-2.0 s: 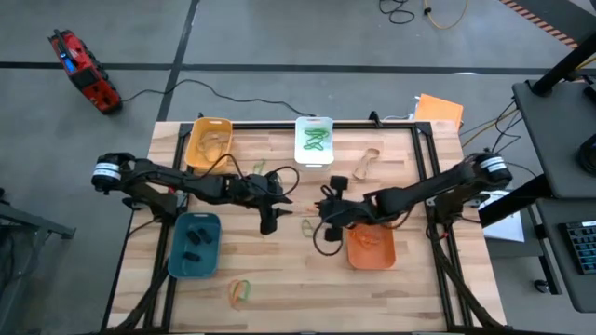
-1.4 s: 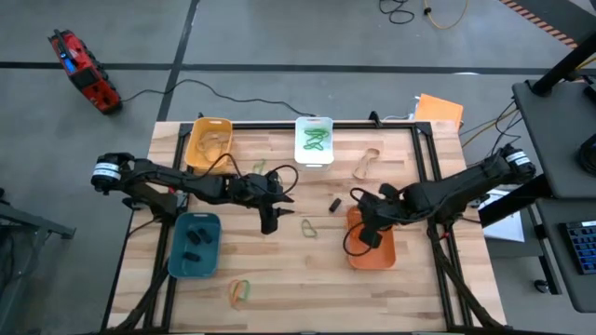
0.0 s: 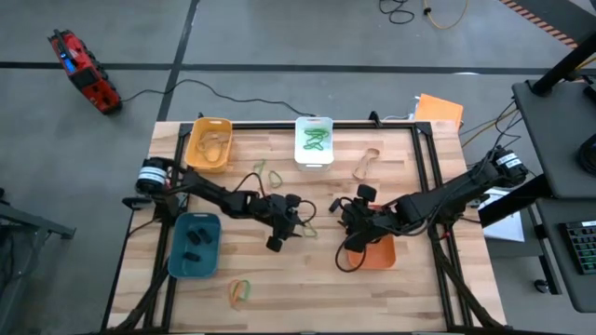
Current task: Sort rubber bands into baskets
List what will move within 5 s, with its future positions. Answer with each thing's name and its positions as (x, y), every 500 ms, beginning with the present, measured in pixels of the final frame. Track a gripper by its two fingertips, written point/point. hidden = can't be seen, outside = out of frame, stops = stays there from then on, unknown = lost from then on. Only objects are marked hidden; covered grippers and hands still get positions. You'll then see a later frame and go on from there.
green rubber band: (308, 229) (308, 230) hidden (308, 226) (307, 219) (307, 218) (307, 218) (309, 205) (308, 161) hidden hidden
robot's left gripper: (305, 228)/(302, 236) (307, 230)/(304, 237) (305, 235)/(304, 236) (309, 227)/(309, 227) (305, 220)/(305, 220) (305, 221)/(305, 221) (305, 220)/(305, 221) (300, 201)/(299, 211) (278, 195)/(281, 205) (274, 203)/(276, 213) (272, 214)/(275, 223)
robot's right gripper: (338, 221)/(341, 210) (338, 221)/(341, 210) (338, 222)/(341, 210) (327, 226)/(329, 214) (322, 219)/(323, 207) (308, 221)/(308, 210) (302, 215)/(302, 215) (306, 206)/(306, 206) (309, 156)/(309, 156) (310, 130)/(310, 130) (307, 133)/(311, 129)

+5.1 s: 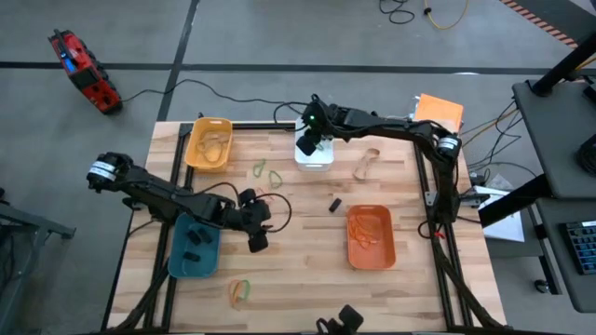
robot's left gripper: (270, 216)/(272, 226) (258, 226)/(261, 235) (262, 222)/(265, 232) (260, 235)/(261, 244) (247, 247)/(249, 257) (235, 266)/(235, 277) (241, 280)/(239, 291) (241, 282)/(239, 294) (241, 290)/(241, 291) (242, 284)/(242, 284) (250, 272)/(250, 272)
robot's right gripper: (307, 133)/(312, 128) (297, 164)/(300, 155) (296, 199)/(296, 190) (306, 199)/(306, 191) (309, 202)/(309, 194) (323, 226)/(323, 220) (328, 243)/(327, 237) (335, 250)/(334, 247) (333, 247)/(333, 244) stops

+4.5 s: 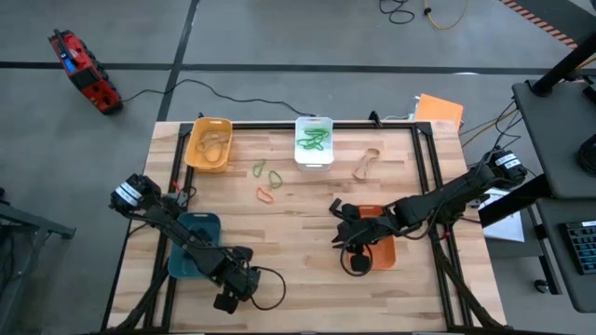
robot's left gripper: (242, 284)/(242, 284) (250, 272)/(250, 272) (253, 256)/(253, 256) (235, 282)/(235, 282) (237, 284)/(237, 284) (247, 269)/(247, 269) (247, 258)/(247, 258) (248, 263)/(248, 263) (252, 265)/(252, 268) (253, 264)/(253, 272) (255, 265)/(255, 274)

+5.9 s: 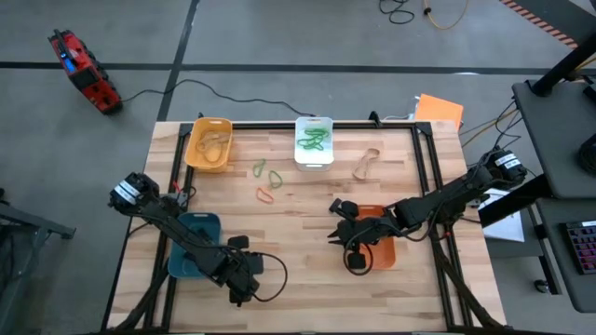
green rubber band: hidden hidden hidden hidden hidden hidden hidden (277, 260) (276, 259) hidden (304, 144)
robot's left gripper: (250, 265)/(250, 274) (247, 262)/(248, 270) (252, 263)/(252, 271) (253, 267)/(253, 268) (260, 259)/(260, 259) (264, 252)/(264, 252) (275, 262)/(275, 262) (279, 266)/(279, 266) (279, 266)/(279, 266) (275, 250)/(274, 259) (254, 221)/(255, 232)
robot's right gripper: (329, 242)/(328, 239) (329, 242)/(328, 239) (329, 242)/(328, 239) (329, 242)/(328, 239) (327, 242)/(327, 239) (322, 243)/(321, 239) (308, 244)/(307, 240) (288, 261)/(285, 250) (276, 265)/(273, 258) (277, 250)/(277, 250) (290, 188)/(290, 187)

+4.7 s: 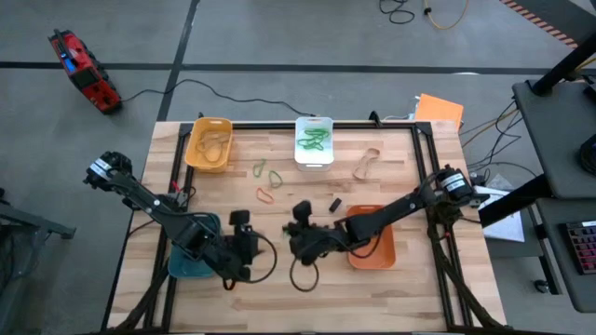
robot's left gripper: (265, 238)/(265, 250) (253, 221)/(254, 231) (254, 208)/(256, 217) (253, 196)/(256, 205) (270, 220)/(272, 229) (265, 214)/(267, 223) (263, 210)/(265, 219) (266, 208)/(268, 217) (266, 209)/(268, 217) (266, 209)/(268, 217) (274, 243)/(272, 251)
robot's right gripper: (282, 230)/(282, 230) (299, 149)/(299, 149) (313, 128)/(314, 127) (309, 144)/(313, 138) (322, 199)/(323, 190) (325, 198)/(331, 187) (329, 207)/(336, 197) (333, 214)/(330, 202) (333, 215)/(330, 206) (329, 210)/(329, 210) (287, 240)/(286, 240)

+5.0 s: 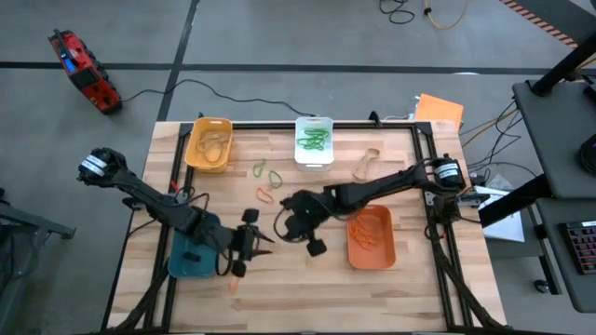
black rubber band: hidden (277, 249) (282, 232) (281, 229) (281, 229) (281, 229) (281, 224) hidden hidden hidden hidden
robot's left gripper: (274, 243)/(272, 251) (275, 236)/(274, 244) (280, 233)/(279, 247) (284, 225)/(285, 238) (285, 222)/(286, 234) (285, 228)/(285, 229) (283, 223)/(283, 224) (278, 226)/(278, 226) (225, 237)/(225, 237) (193, 235)/(193, 235) (188, 230)/(191, 235)
robot's right gripper: (287, 240)/(286, 240) (275, 251)/(275, 251) (280, 235)/(280, 235) (279, 230)/(279, 230) (279, 229)/(279, 229) (279, 229)/(279, 229) (279, 232)/(278, 223) (289, 229)/(289, 215) (295, 224)/(296, 210) stops

